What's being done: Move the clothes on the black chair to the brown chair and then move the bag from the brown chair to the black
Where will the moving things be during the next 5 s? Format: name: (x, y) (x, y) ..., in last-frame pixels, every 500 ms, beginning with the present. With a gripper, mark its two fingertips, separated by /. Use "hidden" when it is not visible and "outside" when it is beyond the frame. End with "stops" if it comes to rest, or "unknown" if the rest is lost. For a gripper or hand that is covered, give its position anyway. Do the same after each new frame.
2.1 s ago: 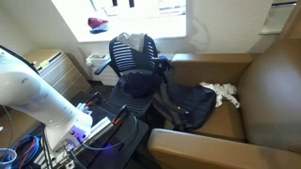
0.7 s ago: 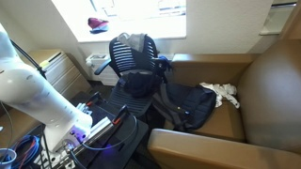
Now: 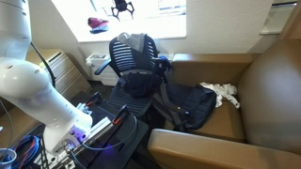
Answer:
light grey garment: (132, 41) (132, 41) (132, 41) (132, 41) (133, 41) (135, 41) (139, 37) (143, 32) (153, 33) (163, 34) (172, 38)
gripper: (133, 20)/(121, 23) (133, 24)/(121, 27) (135, 34)/(124, 36) (134, 37)/(123, 38) (139, 40)/(129, 40) (139, 42)/(133, 41) (137, 42)/(136, 41) (144, 26)/(144, 26) (152, 6)/(152, 6) (150, 2)/(150, 2) (179, 21)/(178, 21)

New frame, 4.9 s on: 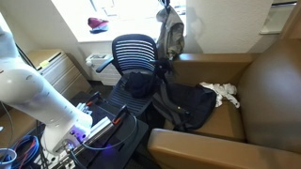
light grey garment: (170, 35) (178, 48) (187, 63) (203, 85) (219, 108) (222, 126) stops
gripper: (171, 13)/(171, 13) (187, 44)/(187, 44) (194, 47)/(194, 47) (222, 76)/(222, 76) (219, 73)/(219, 73) (209, 80)/(212, 73) (211, 77)/(214, 67) (199, 41)/(196, 35) (181, 21)/(176, 17) (166, 23)/(160, 19) (149, 28)/(140, 25)

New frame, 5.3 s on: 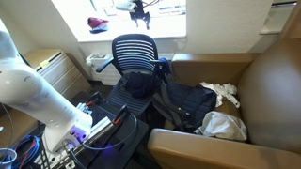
gripper: (149, 30)/(139, 28) (138, 34)/(127, 33) (128, 40)/(117, 41) (123, 50)/(112, 51) (119, 65)/(108, 64) (119, 65)/(108, 65) (120, 74)/(112, 75) (120, 77)/(114, 78) (125, 84)/(123, 84) (129, 90)/(128, 89) (135, 88)/(136, 86)

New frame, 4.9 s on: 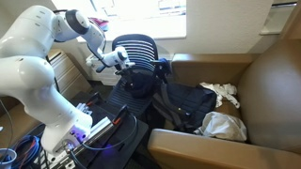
gripper: (133, 88)/(134, 86) (138, 89)/(140, 87) (142, 85)/(141, 84) (145, 83)/(142, 82) (147, 82)/(142, 80) (147, 82)/(143, 81) (147, 83)/(145, 82) (149, 73)/(149, 73) (141, 64)/(141, 64) (127, 73)/(127, 73) (125, 75)/(126, 75)

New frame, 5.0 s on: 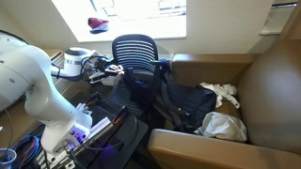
navy blue garment: (145, 86) (146, 91) (147, 92) (149, 97) (147, 105) (143, 118) (137, 137) (143, 130) (150, 122) (163, 116) (188, 112)
gripper: (125, 75)/(126, 75) (125, 87)/(126, 87) (125, 91)/(126, 91) (129, 102)/(130, 102) (130, 121)/(130, 121) (117, 133)/(118, 133) (107, 145)/(108, 145) (111, 120)/(112, 121) (129, 115)/(130, 116) (155, 89)/(156, 90) (216, 86)/(217, 87)

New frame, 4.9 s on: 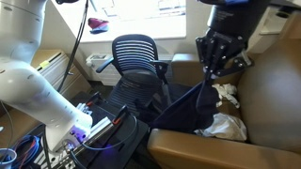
navy blue garment: (183, 112) (201, 113) (220, 114) (241, 113) (260, 109) (255, 110) (248, 115) (232, 124) (224, 128) stops
gripper: (207, 83)/(207, 84) (221, 87)/(222, 88) (266, 74)/(267, 75) outside outside outside (297, 56)/(299, 61) (243, 59)/(247, 76) (232, 54)/(239, 75) (181, 42)/(190, 55) (172, 47)/(183, 59)

